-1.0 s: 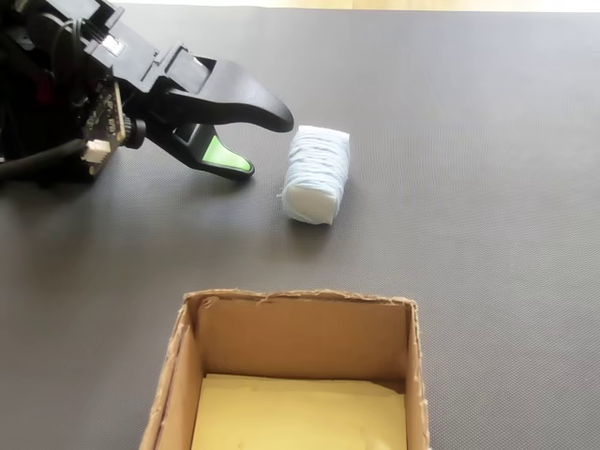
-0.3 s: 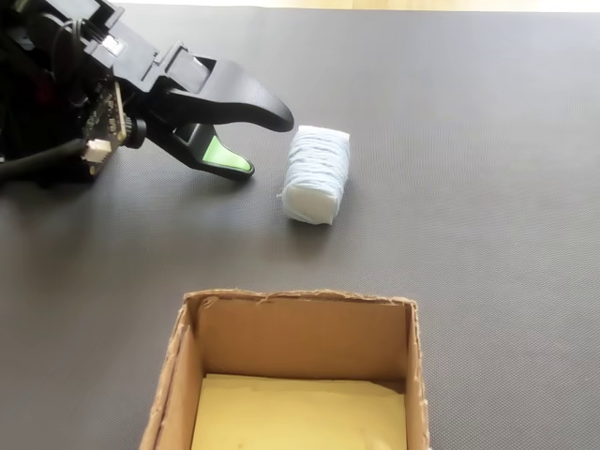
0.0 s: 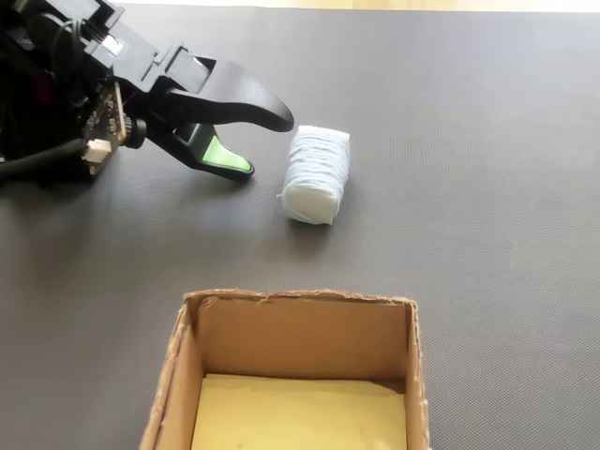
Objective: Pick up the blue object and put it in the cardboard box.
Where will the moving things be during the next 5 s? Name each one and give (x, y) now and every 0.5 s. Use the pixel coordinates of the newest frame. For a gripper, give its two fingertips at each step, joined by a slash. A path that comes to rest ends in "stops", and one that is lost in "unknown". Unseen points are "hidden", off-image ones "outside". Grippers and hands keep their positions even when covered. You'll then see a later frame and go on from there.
light blue yarn-wrapped block: (316, 175) (316, 175) (316, 175) (316, 175) (316, 175) (316, 175) (316, 175) (329, 179) (334, 170) (319, 132) (319, 102)
black gripper with green pad: (291, 126)/(252, 172) (291, 126)/(252, 172) (291, 126)/(252, 172) (293, 126)/(256, 173) (310, 125)/(262, 163) (330, 153)/(270, 173) (348, 166)/(285, 185) (372, 164)/(310, 182) (368, 154)/(317, 177) (350, 107)/(305, 149) (352, 69)/(307, 123)

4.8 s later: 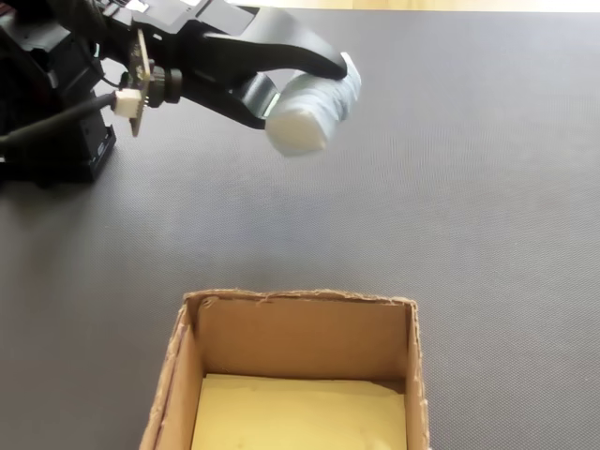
light blue yarn-wrapped block: (313, 104) (327, 99) (300, 237) (280, 354) (287, 391) (294, 428) (298, 448) stops
black gripper with green pad: (344, 73)/(302, 124) (365, 63)/(316, 123) (333, 179)/(300, 222) (311, 256)/(290, 288) (328, 173)/(303, 218) (344, 89)/(316, 148) (339, 62)/(307, 123) (300, 117)/(263, 165) (292, 127)/(253, 173) stops

